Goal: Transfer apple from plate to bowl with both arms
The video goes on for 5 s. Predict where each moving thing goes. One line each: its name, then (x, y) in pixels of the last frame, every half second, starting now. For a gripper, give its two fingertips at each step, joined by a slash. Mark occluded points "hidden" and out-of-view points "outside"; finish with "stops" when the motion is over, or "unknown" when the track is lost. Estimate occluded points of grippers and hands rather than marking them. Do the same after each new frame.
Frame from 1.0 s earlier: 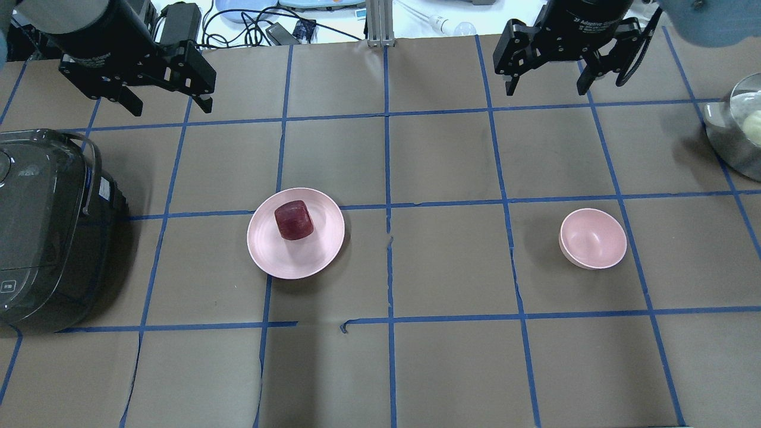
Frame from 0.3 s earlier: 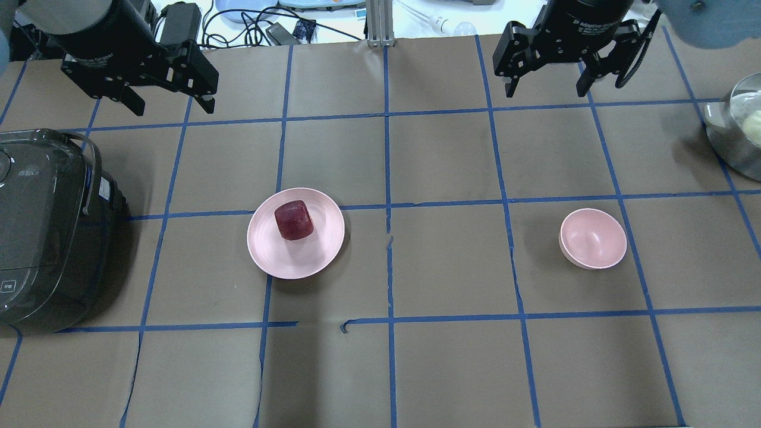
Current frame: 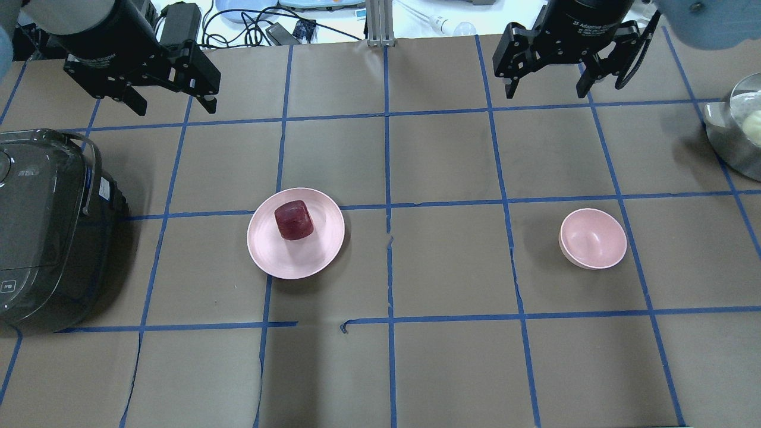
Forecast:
small pink bowl: (592, 239) (592, 239) (592, 239) (592, 239) (592, 239) (592, 239) (592, 239) (592, 239) (592, 239) (562, 229) (520, 215)
robot's left gripper: (147, 111)/(211, 108) (149, 111)/(213, 108) (154, 108)/(216, 104) (163, 114)/(225, 109) (175, 124)/(234, 119) (213, 167)/(264, 154) (258, 186)/(303, 168) (276, 206)/(318, 188) (279, 222)/(319, 205) (281, 221)/(319, 208) (278, 207)/(309, 200)
robot's right gripper: (512, 92)/(577, 92) (512, 92)/(577, 93) (512, 93)/(577, 93) (512, 93)/(577, 94) (513, 94)/(578, 94) (545, 98)/(609, 99) (599, 126)/(658, 127) (604, 199)/(652, 199) (604, 240)/(640, 239) (616, 240)/(620, 240) (547, 219)/(549, 219)

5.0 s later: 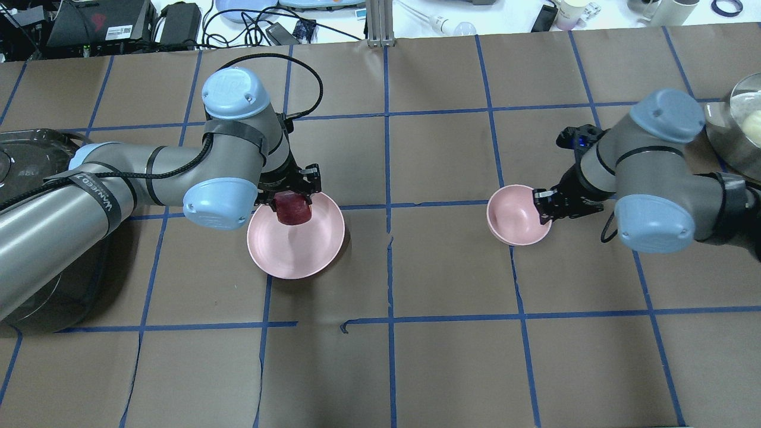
red apple: (293, 206) (291, 199) (320, 196) (372, 197) (434, 213) (461, 222) (468, 230) (458, 234) stops
small pink bowl: (520, 215) (463, 228) stops
robot's left gripper: (278, 207)/(309, 200) (274, 198)/(307, 196) (302, 189)/(335, 187) (356, 194)/(391, 193) (416, 210)/(451, 207) (445, 221)/(479, 217) (451, 224)/(485, 220) (435, 210)/(483, 208) (381, 180)/(428, 177) (264, 151)/(315, 151) (182, 132)/(241, 138)
robot's right gripper: (547, 219)/(549, 219) (490, 232)/(492, 232) (482, 209)/(512, 213) (495, 132)/(551, 137) (508, 107)/(575, 111) (514, 112)/(583, 115) stops

